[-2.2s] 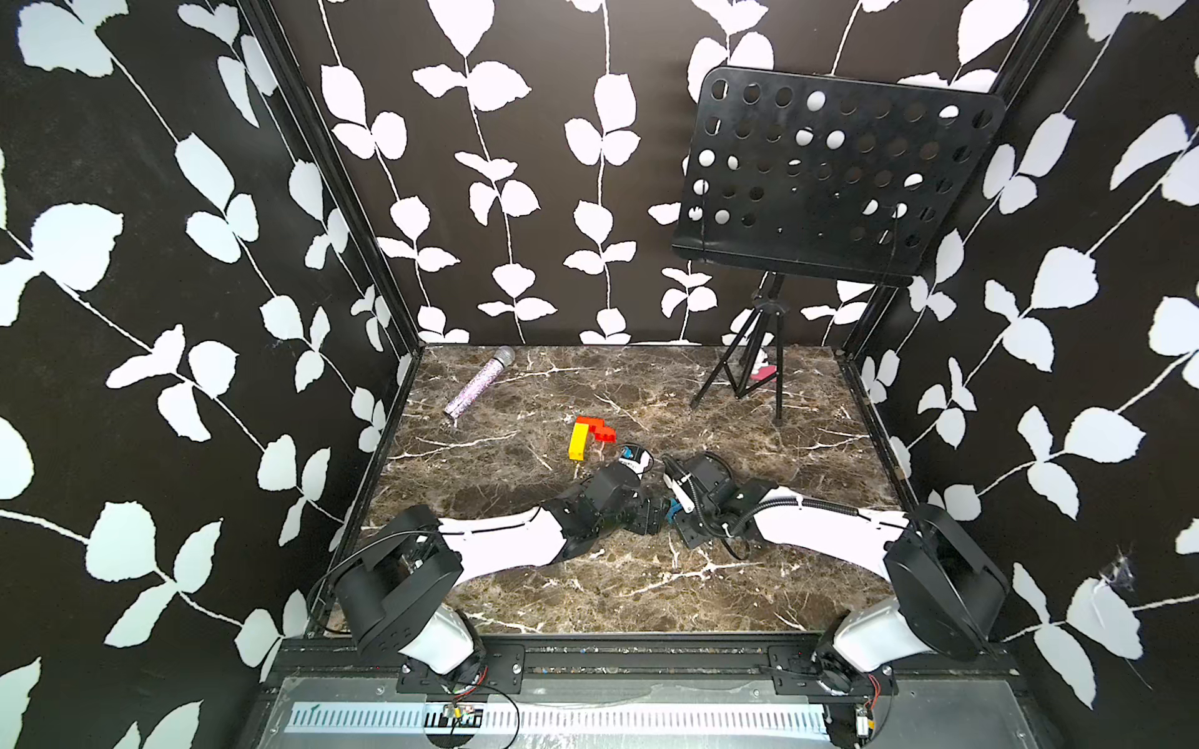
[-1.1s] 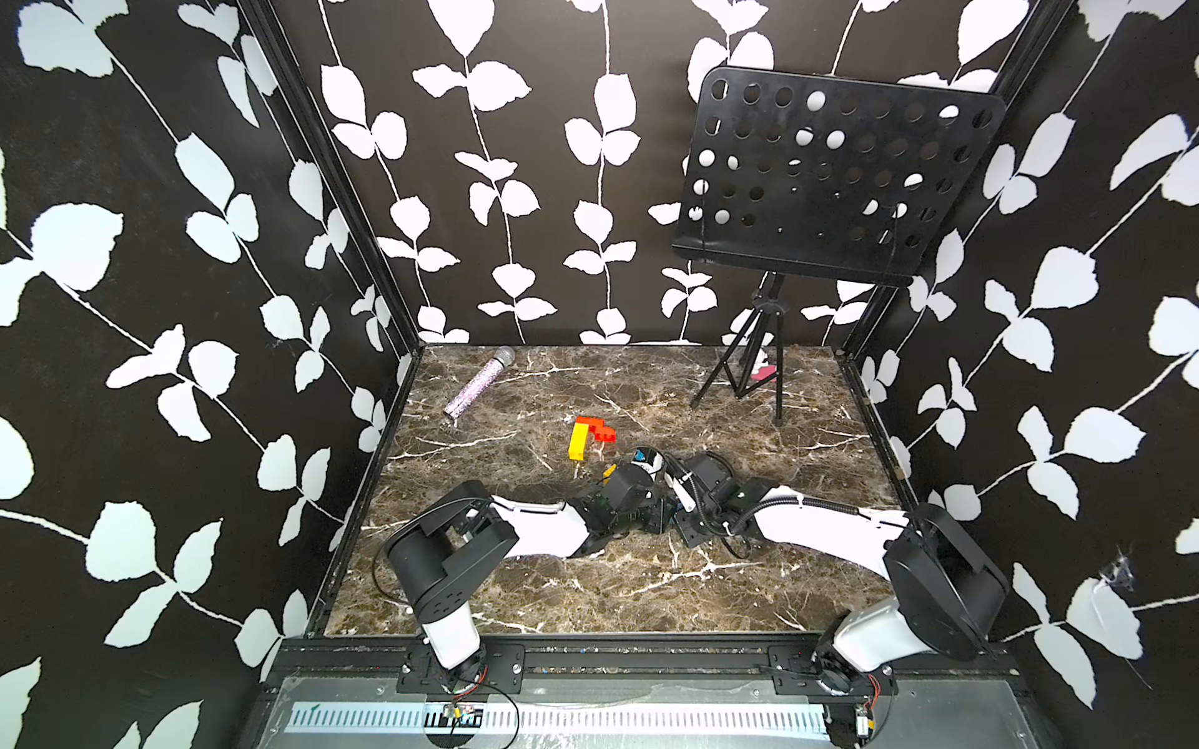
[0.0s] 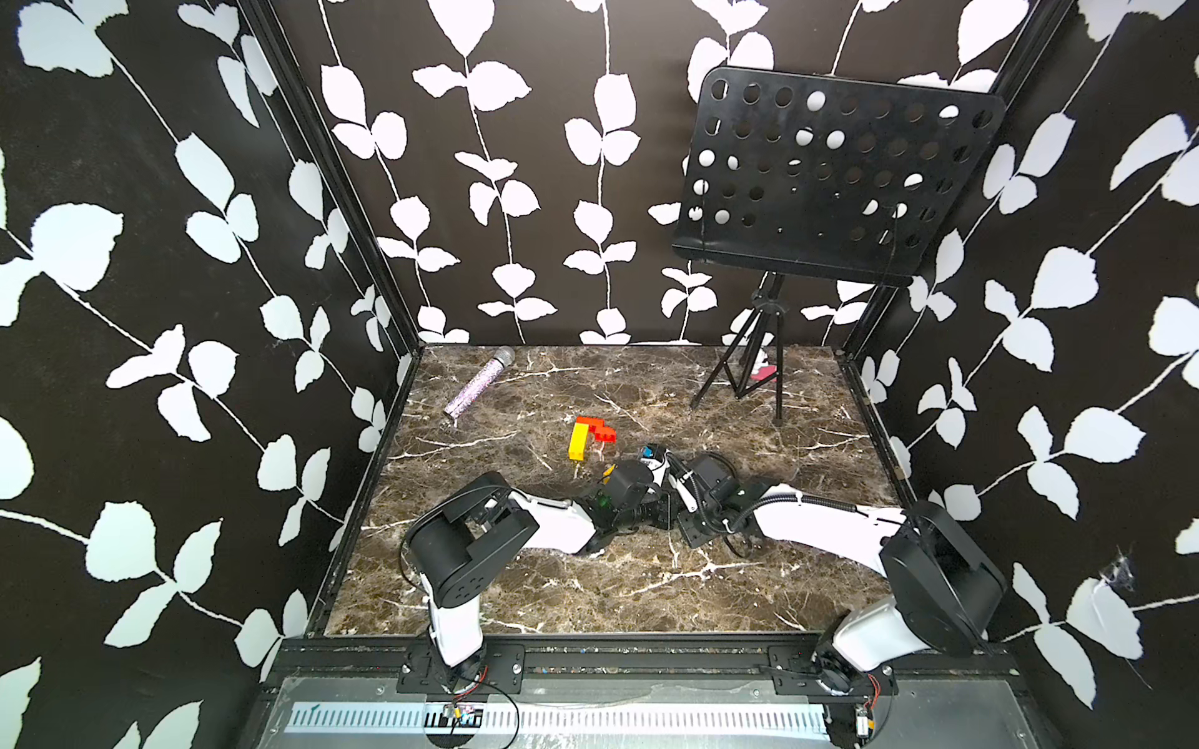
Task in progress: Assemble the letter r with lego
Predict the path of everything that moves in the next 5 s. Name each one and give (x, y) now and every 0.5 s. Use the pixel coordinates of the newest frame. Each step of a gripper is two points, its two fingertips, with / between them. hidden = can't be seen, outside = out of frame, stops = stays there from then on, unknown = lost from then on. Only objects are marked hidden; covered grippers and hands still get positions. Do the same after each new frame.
blue lego brick: hidden hidden hidden hidden (693, 496) (695, 507) (707, 532) (716, 541) (696, 528) (693, 511) (674, 510)
teal lego brick: hidden hidden hidden (688, 532) (688, 532) (688, 532) (688, 532) (683, 529) (668, 519) stops
robot's left gripper: (688, 504)/(689, 504) (686, 507)/(686, 507) (683, 508)/(684, 508) (676, 514)/(677, 514) (677, 517)/(678, 517) (679, 474)/(680, 474) (656, 469)/(658, 469) (647, 477)/(648, 477) (642, 478)/(643, 478) (632, 480)/(633, 480) (624, 485)/(625, 485)
robot's right gripper: (678, 532)/(688, 527) (679, 533)/(690, 528) (681, 537)/(692, 531) (678, 533)/(689, 528) (684, 508)/(694, 503) (695, 522)/(706, 519) (696, 522)/(708, 523) (701, 554)/(713, 558) (676, 531)/(687, 534) (686, 499)/(697, 503) (680, 496)/(690, 502)

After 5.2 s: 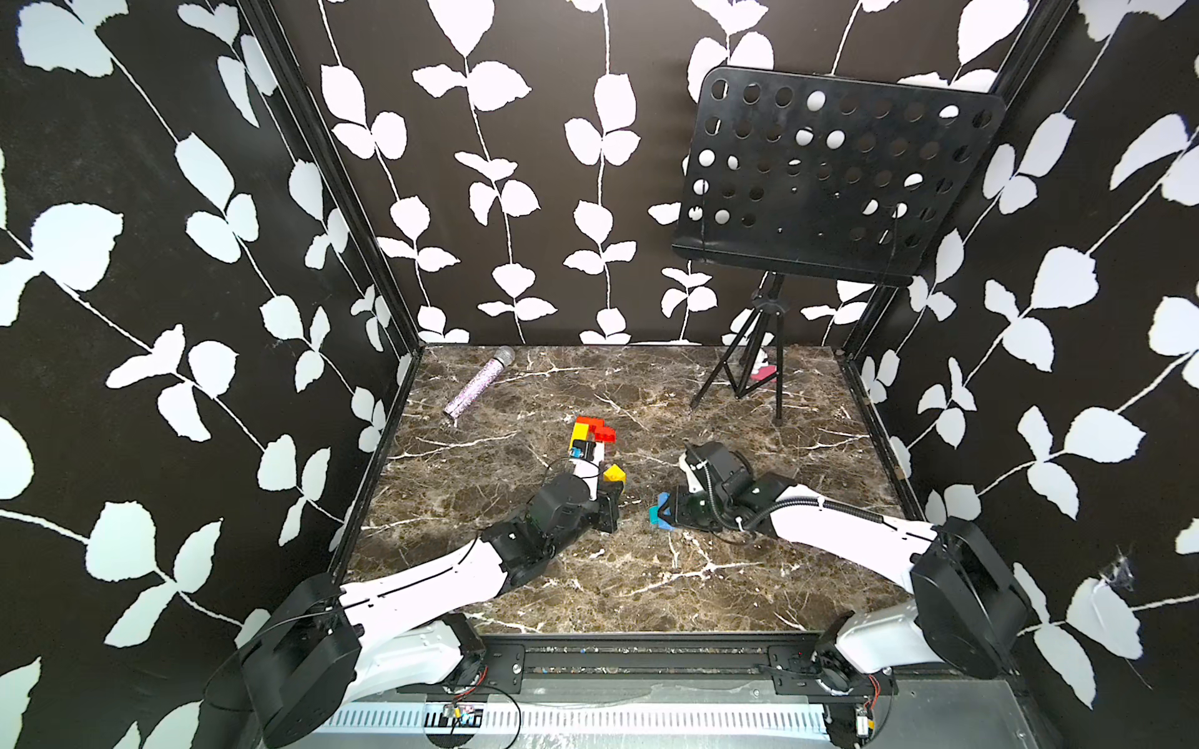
blue lego brick: (665, 509) (670, 545) (675, 535) (675, 506) (670, 480) (665, 463) hidden hidden hidden hidden hidden
robot's left gripper: (620, 484)/(621, 485) (614, 484)/(615, 484) (608, 489)/(610, 489) (603, 492)/(604, 493) (595, 491)/(596, 491) (591, 495)/(592, 495) (588, 497)/(590, 497) stops
robot's right gripper: (659, 514)/(670, 517) (668, 562)/(678, 563) (675, 537)/(685, 540) (669, 519)/(678, 521) (664, 469)/(674, 470) (652, 479)/(663, 479) (649, 486)/(660, 487) (640, 479)/(652, 480) stops

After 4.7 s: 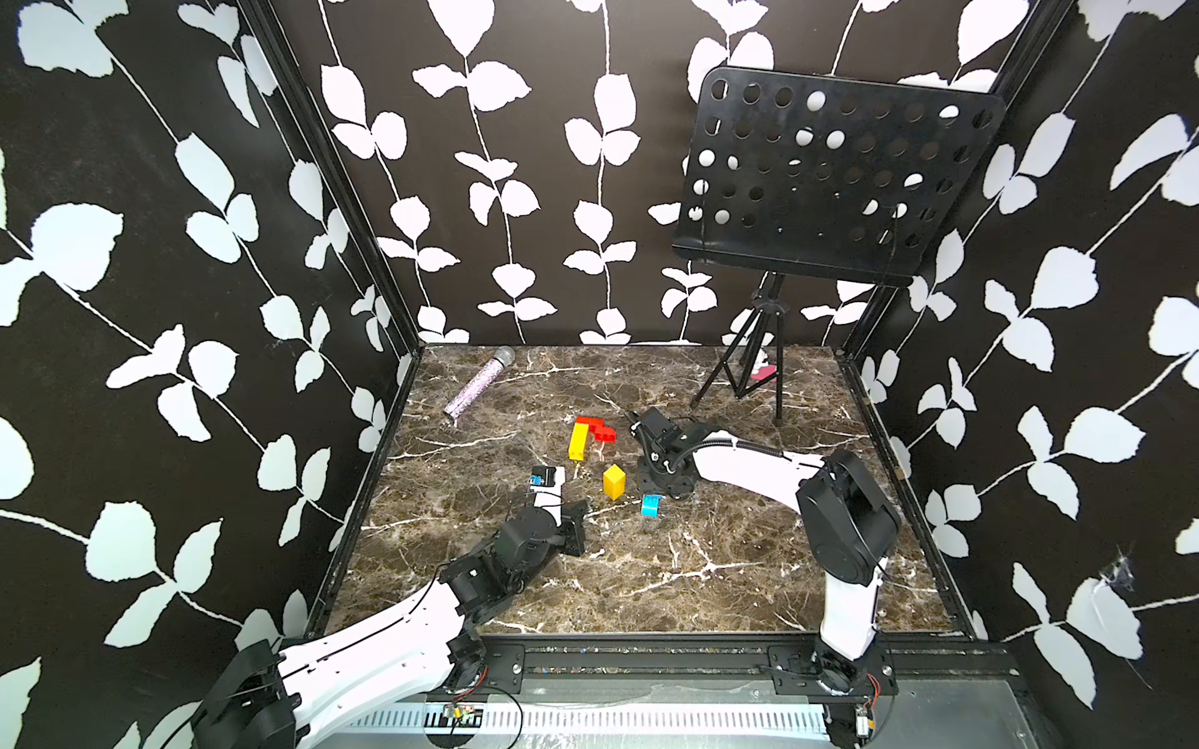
blue lego brick: hidden hidden hidden hidden hidden hidden hidden hidden (669, 483) (656, 466) (642, 463)
teal lego brick: (650, 506) (648, 504) (648, 505) (648, 506) (648, 506) (648, 506) (651, 509) (664, 515) (680, 511) (666, 489) (653, 485)
robot's left gripper: (584, 503)/(585, 503) (582, 503)/(584, 503) (579, 505)/(580, 505) (571, 507)/(572, 507) (566, 511)/(567, 511) (565, 511)/(566, 511) (564, 511)/(565, 511) (561, 510)/(563, 510) (564, 479)/(575, 479) (572, 469)/(597, 468) (598, 461)/(619, 459)
robot's right gripper: (642, 485)/(654, 487) (638, 484)/(650, 486) (639, 488)/(651, 490) (640, 492)/(652, 494) (640, 493)/(652, 494) (638, 494)/(650, 494) (638, 494)/(650, 495) (649, 498)/(661, 498) (665, 493)/(675, 490) (653, 474)/(662, 467) (631, 485)/(640, 476)

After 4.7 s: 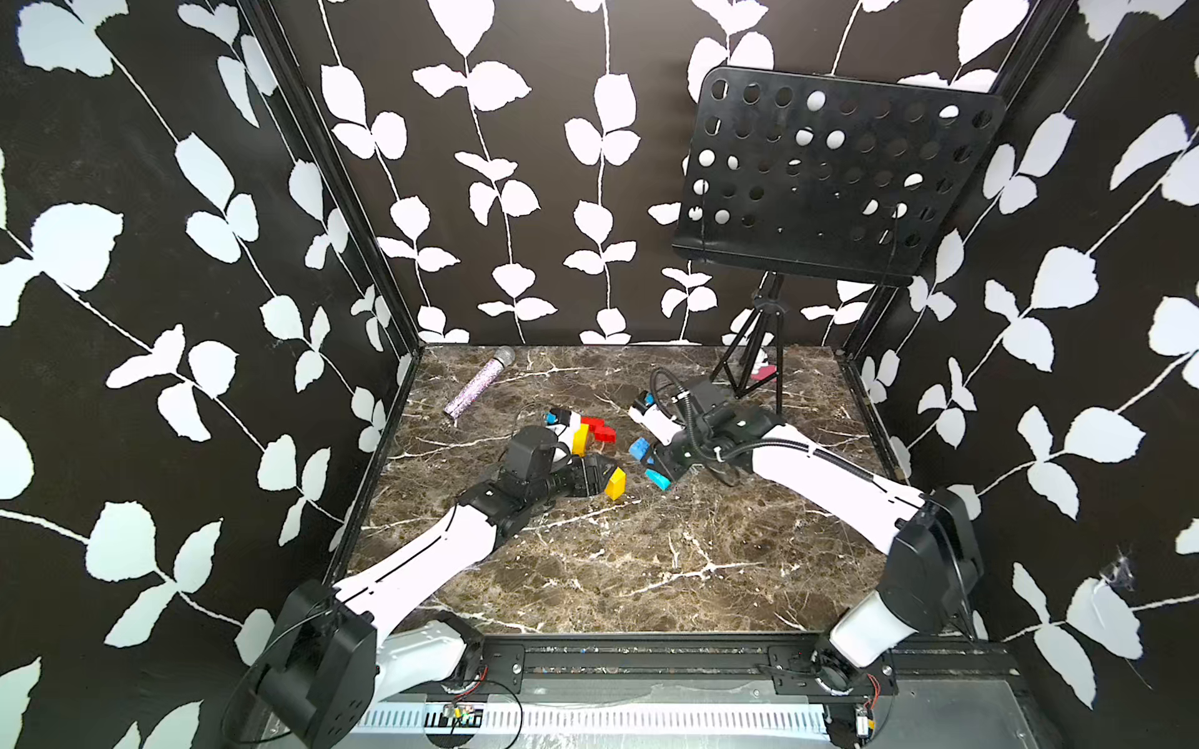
blue lego brick: (648, 455) (638, 468) (629, 477) stops
teal lego brick: (658, 477) (650, 489) (643, 498) stops
robot's right gripper: (639, 463)/(647, 455) (631, 484)/(640, 476) (618, 484)/(627, 476) (614, 481)/(622, 473) (614, 481)/(623, 474) (608, 482)/(617, 474) (612, 482)/(621, 474) stops

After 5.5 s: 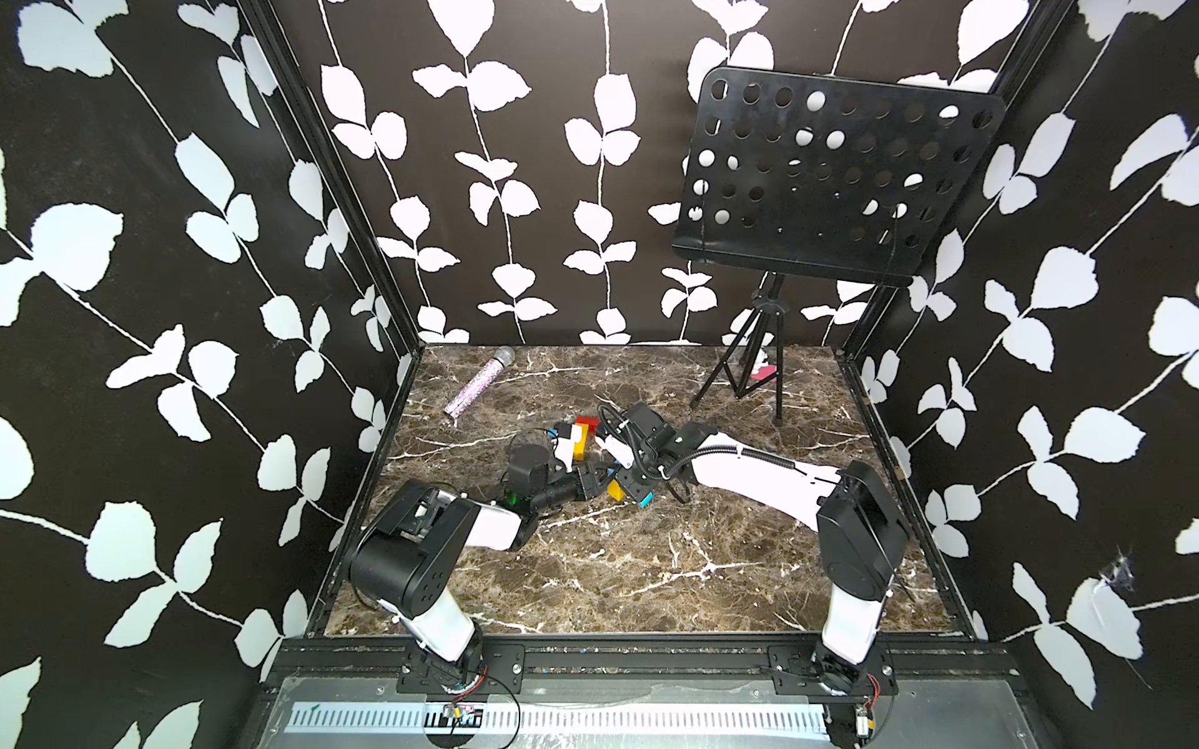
blue lego brick: hidden hidden hidden hidden hidden (630, 482) (631, 483) (646, 488) (669, 496) stops
teal lego brick: (643, 498) (644, 500) (646, 500) (646, 500) (646, 500) (644, 499) (642, 495) (655, 501) (676, 513) hidden (674, 498)
yellow lego block: (616, 489) (616, 489) (618, 489) (618, 491) (618, 489) (621, 491) (623, 492) (631, 495) (648, 498) (648, 496) (644, 485)
robot's left gripper: (607, 473)/(616, 471) (608, 472)/(618, 470) (608, 474)/(617, 472) (609, 473)/(614, 473) (610, 471)/(616, 470) (608, 473)/(615, 471) (611, 477)/(624, 475) (605, 461)/(624, 461) (573, 472)/(596, 478) stops
robot's right gripper: (620, 486)/(629, 477) (621, 487)/(630, 479) (622, 490)/(631, 481) (622, 489)/(631, 480) (621, 487)/(629, 478) (620, 482)/(633, 469) (624, 483)/(635, 473) (634, 482)/(647, 470) (650, 497)/(660, 491) (661, 507)/(664, 505) (656, 478)/(664, 476)

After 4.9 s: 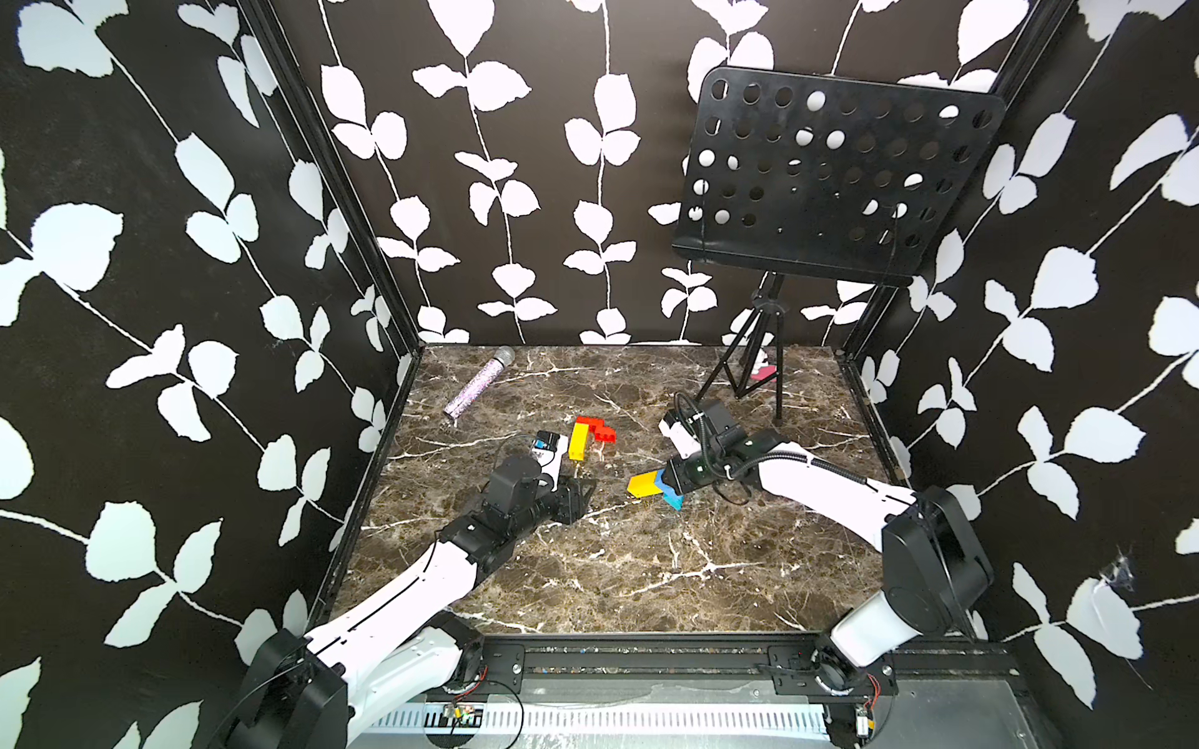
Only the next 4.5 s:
blue lego brick: (667, 489) (667, 487) (668, 475) (668, 459) (665, 451) (663, 443) (657, 432) (646, 418) stops
teal lego brick: (674, 498) (673, 498) hidden (676, 475) (671, 466) (667, 456) (663, 444) (658, 423) hidden hidden
yellow lego block: (644, 485) (644, 485) (645, 479) (646, 469) (645, 463) (645, 457) (650, 454) (644, 438) stops
robot's right gripper: (658, 480)/(662, 479) (656, 485)/(657, 485) (657, 494)/(658, 494) (658, 451)/(659, 451) (658, 441)/(659, 441) (665, 477)/(666, 477) (658, 444)/(659, 444) (655, 445)/(665, 444) (634, 438)/(646, 437) (633, 437)/(647, 435)

